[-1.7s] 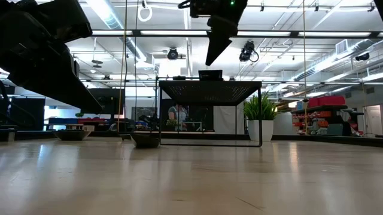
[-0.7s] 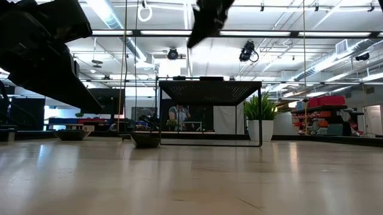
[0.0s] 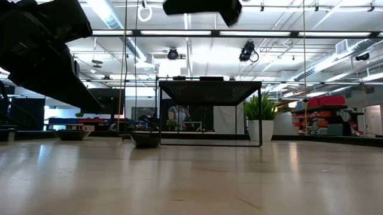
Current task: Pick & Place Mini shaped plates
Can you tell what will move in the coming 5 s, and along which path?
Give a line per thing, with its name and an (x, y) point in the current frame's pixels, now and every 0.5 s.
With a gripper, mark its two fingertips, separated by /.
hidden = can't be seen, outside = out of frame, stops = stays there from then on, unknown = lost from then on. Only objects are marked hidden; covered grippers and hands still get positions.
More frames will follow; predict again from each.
black oval mini dish: (72, 135) (72, 135) (72, 135) (72, 135) (72, 135) (72, 135) (71, 135) (73, 135) (88, 118) (134, 74) (183, 56)
robot's left gripper: (100, 112)/(100, 111) (110, 103)/(110, 103) (105, 107)/(105, 107) (83, 114)/(87, 118) (80, 124)/(87, 126) (86, 131)/(93, 132) (84, 131)/(90, 132) (86, 132)/(87, 133) (81, 123)/(81, 123) (137, 56)/(137, 56) (191, 54)/(191, 54)
robot's right gripper: (167, 12)/(167, 12) (198, 58)/(198, 58) (200, 58)/(200, 58) (199, 60)/(199, 60) stops

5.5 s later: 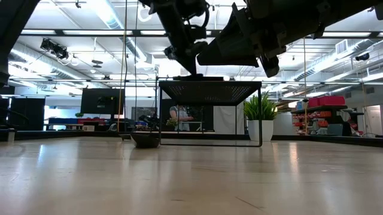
black square mini plate: (129, 137) (129, 137) (129, 137) (129, 137) (129, 137) (129, 137) (129, 137) (129, 137) (132, 135) (115, 85) (100, 29)
robot's left gripper: (194, 74)/(194, 74) (194, 75)/(194, 75) (195, 80)/(195, 80) (192, 77)/(195, 78) (161, 43)/(161, 43) (119, 74)/(118, 75) (124, 119)/(121, 122) (127, 136)/(122, 140) (126, 135)/(126, 135) (105, 108)/(105, 108) outside
robot's right gripper: (198, 61)/(199, 61) (198, 61)/(199, 61) (199, 61)/(199, 61) (198, 61)/(199, 61) (200, 59)/(200, 60) (221, 39)/(222, 39) (204, 52)/(204, 53) (194, 58)/(194, 58) (194, 58)/(194, 59) outside outside

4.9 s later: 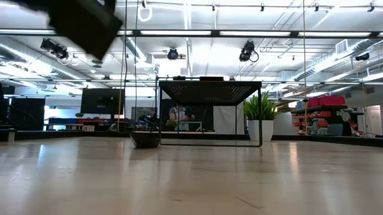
black square mini plate: (98, 36) (111, 1) (119, 0) (133, 0) (153, 0) (184, 17) (202, 58) (211, 77) stops
robot's left gripper: (61, 16)/(60, 15) outside outside outside outside (99, 18)/(85, 11) (110, 50)/(104, 45) (109, 52)/(102, 48) (109, 51)/(102, 47) (112, 52)/(107, 48) (113, 53)/(107, 48)
robot's right gripper: outside outside outside outside outside outside (195, 55)/(195, 55) (207, 78)/(207, 78) (206, 74)/(207, 73) (208, 58)/(208, 59) (218, 68)/(218, 68)

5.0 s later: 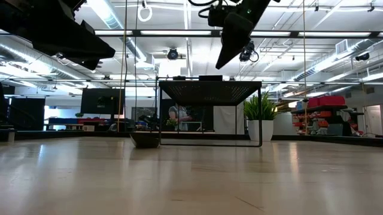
black teardrop mini dish: (145, 141) (145, 141) (145, 141) (145, 141) (145, 141) (145, 141) (145, 141) (143, 143) (138, 147) (138, 148) (142, 148)
robot's left gripper: (113, 53)/(107, 48) (113, 53)/(107, 48) (113, 53)/(107, 48) (113, 53)/(107, 49) (106, 63)/(100, 59) (107, 125)/(107, 125) (134, 140)/(134, 140) (139, 150)/(139, 150) (97, 156)/(97, 156) (118, 142)/(118, 142) (199, 129)/(199, 129)
robot's right gripper: (218, 68)/(218, 68) (222, 72)/(222, 72) (218, 75)/(218, 75) (221, 82)/(221, 82) (196, 43)/(196, 43) (221, 4)/(221, 5) (223, 1)/(223, 2) outside outside stops

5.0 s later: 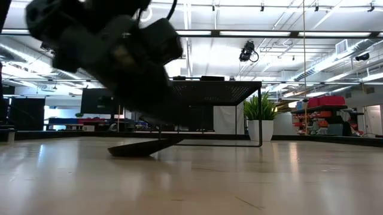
black teardrop mini dish: (142, 148) (142, 148) (140, 149) (139, 149) (146, 149) (152, 149) (161, 142) (151, 148) (160, 148) (185, 150) (221, 149)
robot's left gripper: (199, 129)/(199, 129) (155, 115)/(154, 115) (119, 154)/(118, 154) (99, 161)/(99, 161) (96, 143)/(96, 143) (75, 154)/(74, 154) (90, 144)/(90, 144) (91, 143)/(91, 143) (92, 143)/(92, 143) (93, 142)/(93, 142) (98, 138)/(98, 139)
robot's right gripper: outside outside outside outside (216, 35)/(218, 38) (157, 107)/(174, 117) (158, 145)/(170, 148) (155, 129)/(165, 133) (157, 138)/(176, 150) (179, 137)/(195, 147) (205, 130)/(214, 134)

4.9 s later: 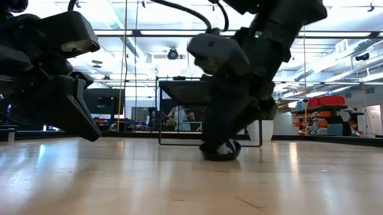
black teardrop mini dish: (220, 149) (223, 149) (223, 149) (223, 149) (220, 121) (216, 41) (220, 40) hidden hidden hidden hidden
robot's left gripper: (97, 139)/(97, 139) (99, 138)/(99, 138) (99, 138)/(99, 138) (99, 138)/(99, 138) (99, 138)/(99, 138) (100, 138)/(100, 138) (101, 137)/(101, 137) (103, 136)/(103, 136) (105, 134)/(105, 134) (107, 134)/(107, 134) (112, 132)/(112, 132)
robot's right gripper: (206, 142)/(216, 145) (223, 104)/(231, 108) (224, 132)/(240, 135) (225, 143)/(235, 145) (216, 135)/(217, 135) (206, 33)/(207, 33) (222, 60)/(222, 61) (224, 82)/(225, 82) (225, 83)/(226, 84) (220, 80)/(224, 83) (226, 79)/(228, 81)

